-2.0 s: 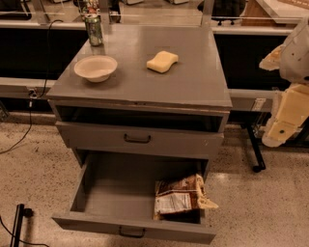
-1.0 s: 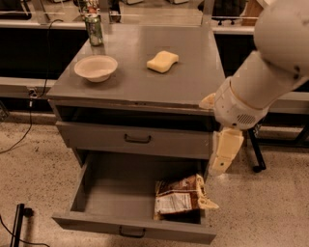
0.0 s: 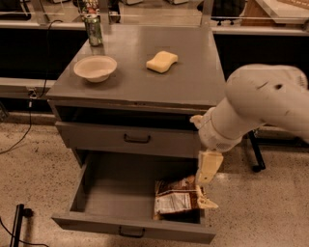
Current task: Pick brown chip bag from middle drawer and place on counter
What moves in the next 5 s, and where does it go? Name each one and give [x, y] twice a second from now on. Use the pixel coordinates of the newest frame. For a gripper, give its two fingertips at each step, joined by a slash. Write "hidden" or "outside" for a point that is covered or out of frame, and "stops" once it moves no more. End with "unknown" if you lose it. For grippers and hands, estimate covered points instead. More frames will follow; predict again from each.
brown chip bag: [181, 196] [181, 196] [181, 196] [181, 196] [181, 196] [181, 196] [181, 196] [181, 197] [181, 197] [177, 198] [175, 199]
robot gripper: [191, 120]/[200, 184] [190, 133]/[201, 194] [182, 147]/[195, 206] [173, 165]/[188, 222] [170, 171]/[186, 226] [172, 173]/[186, 224] [178, 175]/[191, 223] [178, 181]/[187, 217] [179, 185]/[184, 210] [177, 185]/[181, 203] [178, 185]/[182, 201]

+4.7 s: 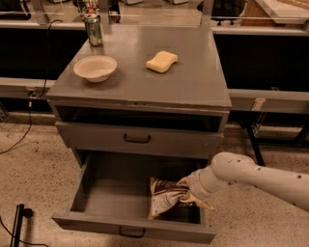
brown chip bag: [176, 196] [175, 201] [187, 201] [207, 195] [226, 177] [236, 151] [244, 122] [247, 94] [243, 73] [240, 74] [223, 74]
robot gripper: [177, 184]/[181, 201] [179, 185]/[183, 202] [192, 184]/[197, 201] [212, 177]/[217, 195] [231, 157]/[238, 175] [243, 131]/[250, 148] [252, 100]/[259, 119] [257, 72]/[261, 91] [253, 51]/[255, 69] [251, 52]/[252, 71] [234, 53]/[234, 70]

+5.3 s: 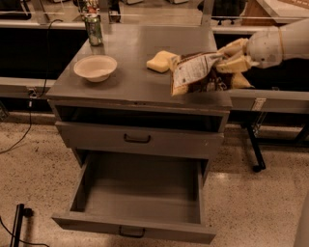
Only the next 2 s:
brown chip bag: [207, 73] [200, 68] [196, 67] [197, 74] [198, 81]
robot gripper: [217, 53]/[217, 68] [210, 47]/[209, 62] [205, 46]/[204, 61] [204, 44]/[205, 68] [204, 33]/[209, 79]

